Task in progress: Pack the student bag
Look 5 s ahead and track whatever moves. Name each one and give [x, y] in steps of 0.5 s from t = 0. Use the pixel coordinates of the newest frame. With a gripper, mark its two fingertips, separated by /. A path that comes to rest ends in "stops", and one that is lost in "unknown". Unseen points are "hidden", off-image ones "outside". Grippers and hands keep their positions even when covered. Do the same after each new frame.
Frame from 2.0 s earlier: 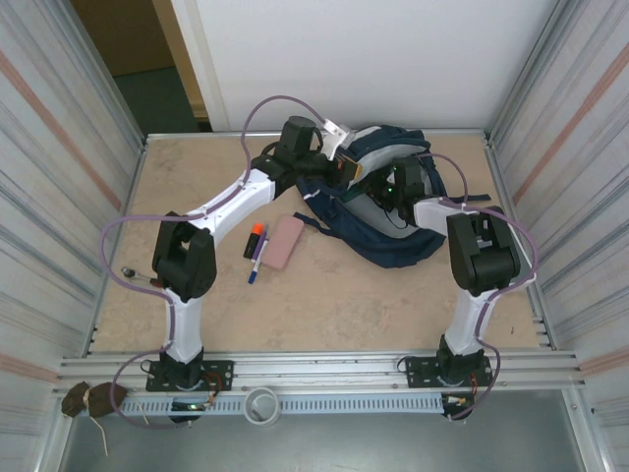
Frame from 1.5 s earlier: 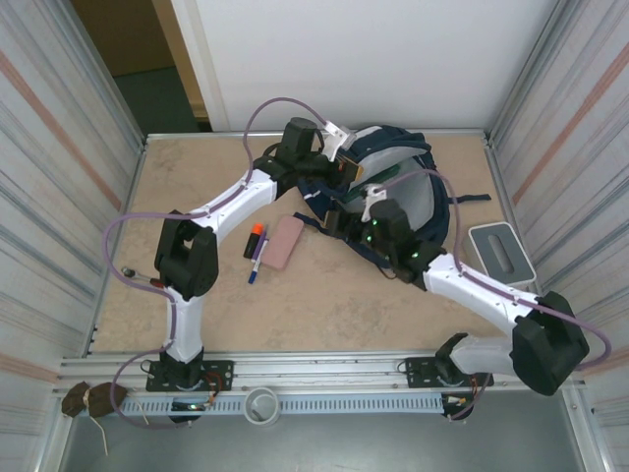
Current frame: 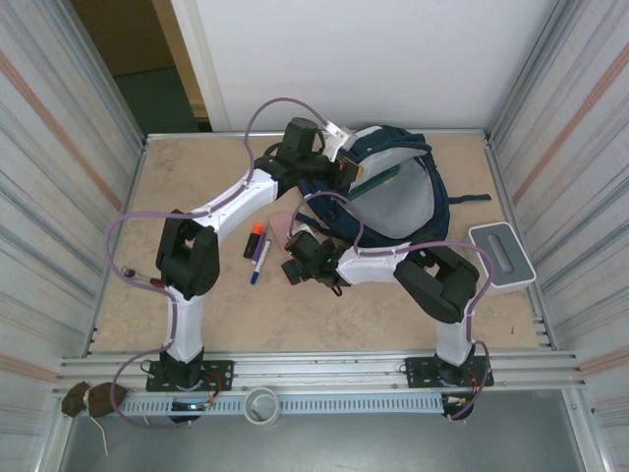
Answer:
pink pencil case: [287, 235] [286, 228] [295, 231] [342, 232] [389, 210] [384, 201] [380, 193] [376, 197] hidden hidden hidden
robot's left gripper: [360, 171]/[361, 172] [361, 171]/[362, 172] [360, 171]/[361, 172] [359, 164]/[360, 164] [360, 165]/[361, 166] [364, 169]/[365, 170] [364, 173]/[365, 174] [356, 189]/[356, 190] [365, 222]/[368, 226] [326, 214]/[329, 232] [317, 209]/[316, 224]
robot's right gripper: [293, 265]/[321, 249] [282, 252]/[310, 240] [284, 244]/[303, 235] [329, 266]/[350, 258] [398, 220]/[418, 229] [381, 194]/[401, 207] [364, 196]/[379, 205] [412, 210]/[435, 223] [427, 225]/[434, 231] [427, 200]/[436, 207] [419, 206]/[436, 218]

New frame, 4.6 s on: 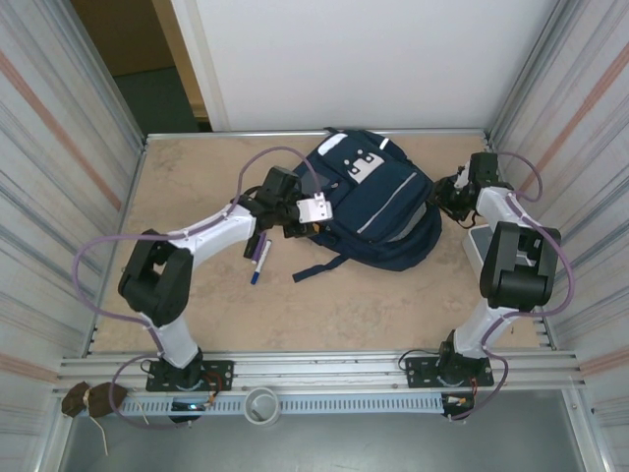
navy blue backpack: [370, 200] [371, 199] [371, 199] [361, 196] [358, 197] [358, 198] [358, 198] [359, 198] [356, 197] [351, 199] [348, 200]
robot's left gripper: [315, 210]/[317, 227] [318, 208]/[318, 219] [325, 215]/[326, 216] [334, 228]/[334, 229] [336, 231]/[336, 232] [337, 230]/[337, 231] [336, 230]/[336, 230] [335, 228]/[335, 229] [331, 227]/[331, 228] [347, 218]/[351, 238] [351, 227]/[351, 228]
robot's right gripper: [427, 197]/[439, 207] [419, 211]/[437, 222] [401, 220]/[417, 228] [394, 194]/[411, 200] [357, 242]/[373, 238] [349, 234]/[362, 231] [359, 230]/[359, 230] [373, 232]/[373, 232] [391, 236]/[391, 236] [375, 240]/[375, 240] [373, 240]/[374, 240]

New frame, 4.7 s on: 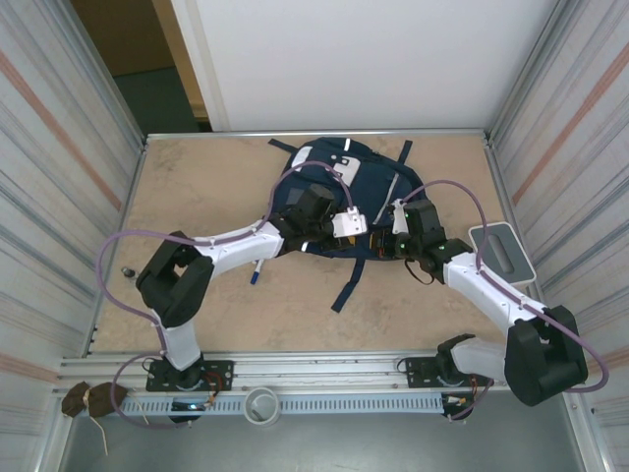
navy blue backpack: [349, 200] [347, 200] [347, 200] [346, 202] [343, 202] [341, 203] [338, 206] [336, 208] [334, 210] [332, 212] [330, 214]
robot's left gripper: [349, 221]/[352, 238] [350, 228]/[350, 229] [340, 220]/[340, 222] [356, 218]/[357, 239] [360, 230]/[359, 236] [345, 228]/[345, 231] [334, 215]/[337, 237] [346, 233]/[346, 238] [328, 233]/[328, 235] [331, 227]/[335, 250] [345, 232]/[345, 241]
robot's right gripper: [371, 240]/[372, 240] [383, 242]/[383, 242] [391, 240]/[391, 240] [380, 241]/[380, 241] [372, 243]/[373, 243] [388, 238]/[389, 238] [371, 236]/[371, 236] [363, 240]/[363, 240] [384, 240]/[384, 240] [368, 240]/[368, 240] [363, 242]/[363, 242]

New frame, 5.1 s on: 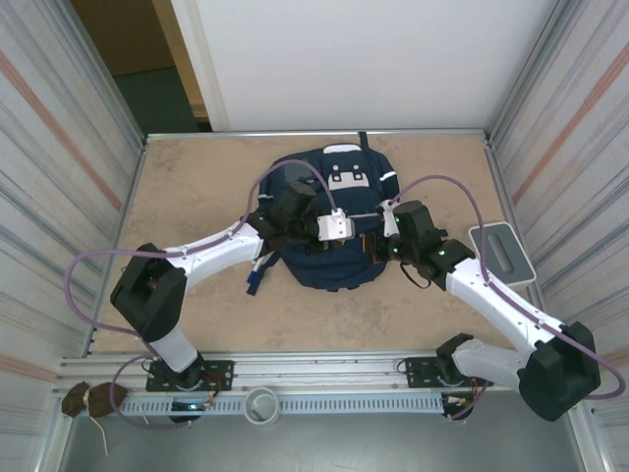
navy blue backpack: [330, 214] [328, 216] [330, 219] [331, 220] [339, 224] [347, 228] [362, 216] [373, 202] stops
robot's left gripper: [344, 235]/[344, 237] [327, 229]/[327, 238] [345, 229]/[348, 254] [349, 237]/[349, 240] [345, 243]/[345, 246] [348, 248]/[348, 250] [373, 238]/[373, 242] [323, 184]/[332, 200] [281, 195]/[308, 208] [322, 203]/[351, 223] [322, 206]/[344, 222]
robot's right gripper: [367, 240]/[367, 240] [385, 231]/[385, 231] [381, 228]/[382, 228] [388, 230]/[388, 230] [397, 216]/[404, 218] [409, 209]/[417, 215] [441, 207]/[441, 207] [422, 225]/[422, 226] [387, 230]/[402, 232] [388, 217]/[403, 221] [390, 219]/[406, 224]

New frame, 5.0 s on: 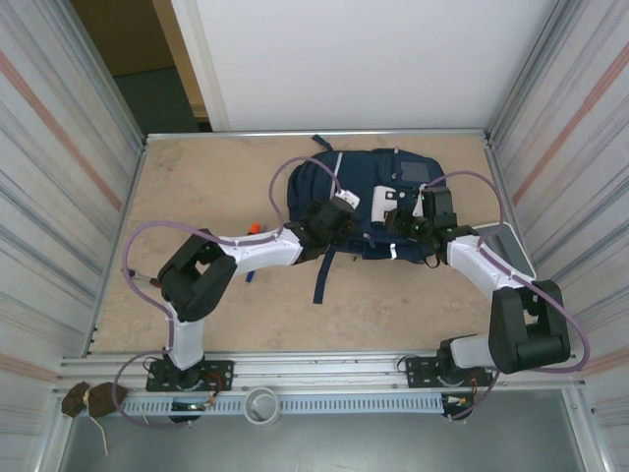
robot's left gripper: [322, 206]/[345, 221] [311, 220]/[321, 226] [317, 229]/[318, 230] [300, 225]/[313, 234] [301, 226]/[316, 235] [305, 229]/[321, 235] [315, 223]/[327, 227] [317, 226]/[319, 227] [309, 218]/[310, 218] [305, 216]/[305, 216] [326, 226]/[326, 226]
robot's right gripper: [390, 219]/[406, 224] [391, 220]/[406, 224] [391, 221]/[406, 225] [388, 221]/[404, 225] [361, 207]/[375, 211] [362, 208]/[364, 209] [362, 208]/[363, 209] [364, 208]/[364, 208] [367, 208]/[367, 208] [365, 208]/[365, 208] [370, 194]/[374, 195]

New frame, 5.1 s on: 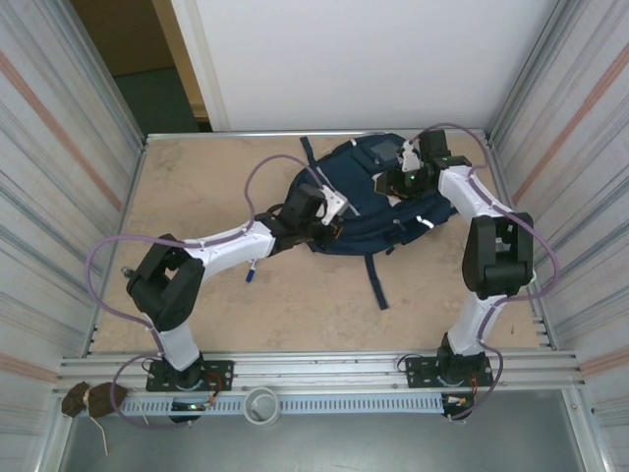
navy blue backpack: [371, 196] [365, 199] [364, 199] [357, 203] [355, 207] [355, 207] [359, 206] [353, 202] [351, 201] stops
robot's left gripper: [338, 228]/[338, 228] [344, 233]/[345, 233] [321, 226]/[321, 227] [308, 228]/[309, 229] [339, 239]/[340, 240] [340, 240]/[340, 240] [307, 232]/[307, 232] [341, 239]/[341, 239] [355, 240]/[356, 241] [349, 244]/[350, 245] [305, 225]/[305, 225]
robot's right gripper: [376, 189]/[384, 192] [369, 211]/[382, 220] [377, 218]/[377, 218] [378, 215]/[378, 215] [385, 205]/[397, 212] [388, 219]/[389, 220] [391, 216]/[392, 217] [395, 194]/[399, 196] [391, 206]/[404, 215] [387, 213]/[388, 214] [378, 214]/[378, 214]

